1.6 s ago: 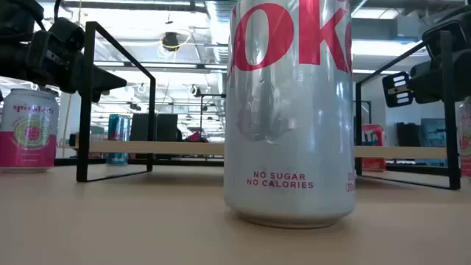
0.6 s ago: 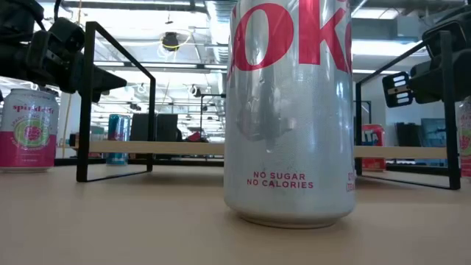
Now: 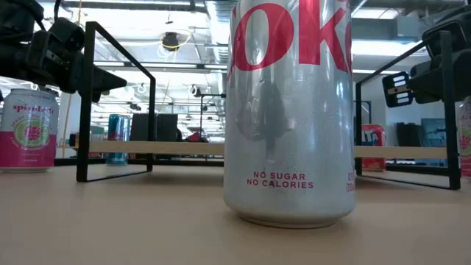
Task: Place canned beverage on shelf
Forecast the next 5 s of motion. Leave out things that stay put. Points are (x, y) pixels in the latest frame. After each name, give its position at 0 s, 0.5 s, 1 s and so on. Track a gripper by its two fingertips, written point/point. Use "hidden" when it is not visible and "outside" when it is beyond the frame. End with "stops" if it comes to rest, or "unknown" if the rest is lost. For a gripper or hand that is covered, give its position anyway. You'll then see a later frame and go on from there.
wooden shelf with black frame: (265, 141) (265, 141) (265, 141) (265, 141) (263, 136) (256, 138) (252, 141) stops
robot's left gripper: (124, 84)/(124, 84) (124, 84)/(124, 84) (124, 84)/(124, 84) (124, 84)/(124, 84) (125, 84)/(125, 84) (126, 79)/(126, 79) (127, 77)/(127, 77) (128, 76)/(128, 76) (126, 75)/(126, 75) (118, 41)/(118, 41) (156, 8)/(156, 8)
robot's right gripper: (412, 86)/(408, 87) (412, 86)/(408, 87) (412, 86)/(408, 87) (411, 85)/(407, 86) (405, 57)/(401, 58) (393, 26)/(390, 28) (389, 91)/(388, 92) (364, 79)/(364, 79) outside outside outside

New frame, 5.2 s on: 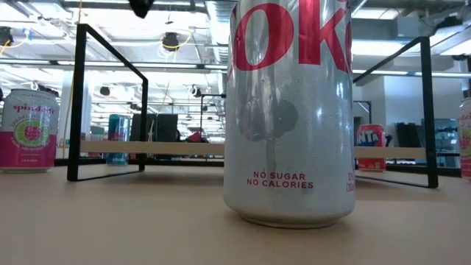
silver Diet Coke can: (290, 106) (290, 106) (290, 106) (290, 106) (290, 106) (290, 106) (290, 106) (289, 106) (289, 106) (283, 85) (250, 32)
robot's left gripper: outside outside outside outside outside outside (311, 26)/outside (302, 35)/outside (300, 30)/outside (298, 22)/outside outside

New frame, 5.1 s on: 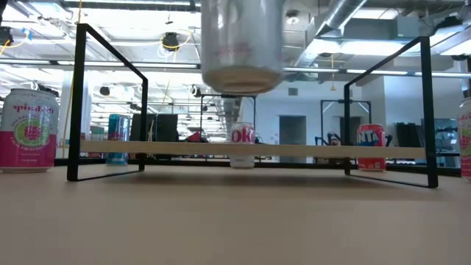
silver Diet Coke can: (242, 21) (228, 55) (219, 90) (226, 96) (210, 94) (217, 94) (217, 94) (217, 94) (214, 96) (210, 98) (204, 100)
robot's left gripper: outside (234, 38)/(217, 21) (231, 63)/(219, 48) (220, 79)/(209, 62) (214, 62)/(203, 42) (192, 57)/(181, 35) (135, 30)/(119, 13) outside outside outside outside
robot's right gripper: outside outside outside outside outside outside outside outside (232, 27)/(231, 27) (232, 75)/(231, 75) (233, 90)/(233, 90)

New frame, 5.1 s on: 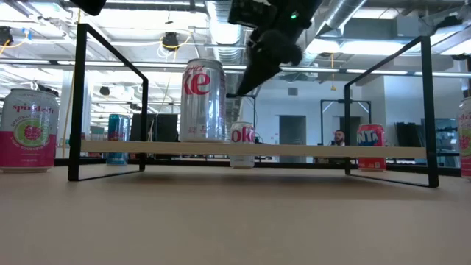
silver Diet Coke can: (203, 101) (203, 101) (200, 102) (187, 105) (186, 105) (185, 105) (185, 105) (185, 105) (185, 105) (183, 105) (177, 107)
robot's right gripper: (238, 93)/(238, 93) (233, 72)/(232, 72) (221, 77)/(221, 77) (207, 71)/(207, 70) (209, 68)/(209, 68) (207, 69)/(207, 69) (206, 73)/(206, 73) (203, 69)/(203, 68) (213, 51)/(213, 51) (202, 88)/(202, 87) (197, 83)/(197, 83)

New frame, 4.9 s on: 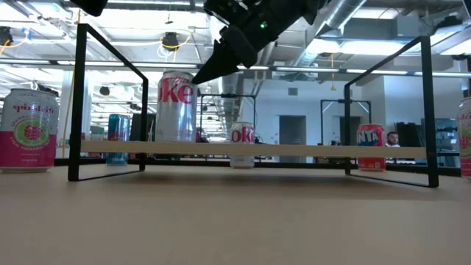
robot's left gripper: outside outside outside outside outside (158, 7)/outside (151, 2)/outside (135, 32)/(123, 26) (119, 19)/(96, 6) (118, 21)/(95, 8) (118, 22)/(94, 9)
robot's right gripper: (195, 80)/(195, 80) (192, 75)/(192, 75) (195, 80)/(195, 80) (255, 16)/(254, 16) outside (345, 16)/(345, 16) (348, 56)/(350, 57) (348, 100)/(358, 100) (352, 112)/(372, 111) (357, 120)/(380, 117) (357, 126)/(381, 123)

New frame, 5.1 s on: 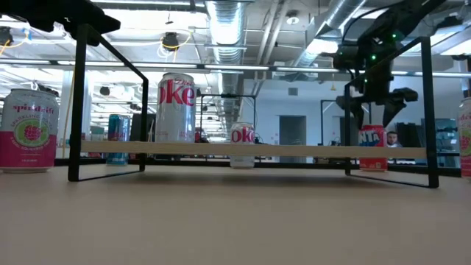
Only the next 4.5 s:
red Fanta can: (373, 148) (372, 148) (356, 127) (300, 76) (258, 81) (238, 103) (232, 107) stops
robot's left gripper: (118, 21)/(94, 9) (118, 23)/(93, 10) (118, 23)/(93, 11) (117, 27)/(92, 16) (117, 35)/(94, 26) stops
robot's right gripper: (357, 128)/(381, 125) (358, 130)/(379, 128) (344, 109)/(363, 110) (300, 34)/(314, 45) (251, 41)/(265, 51) (232, 69)/(246, 78) (226, 75)/(238, 84) stops

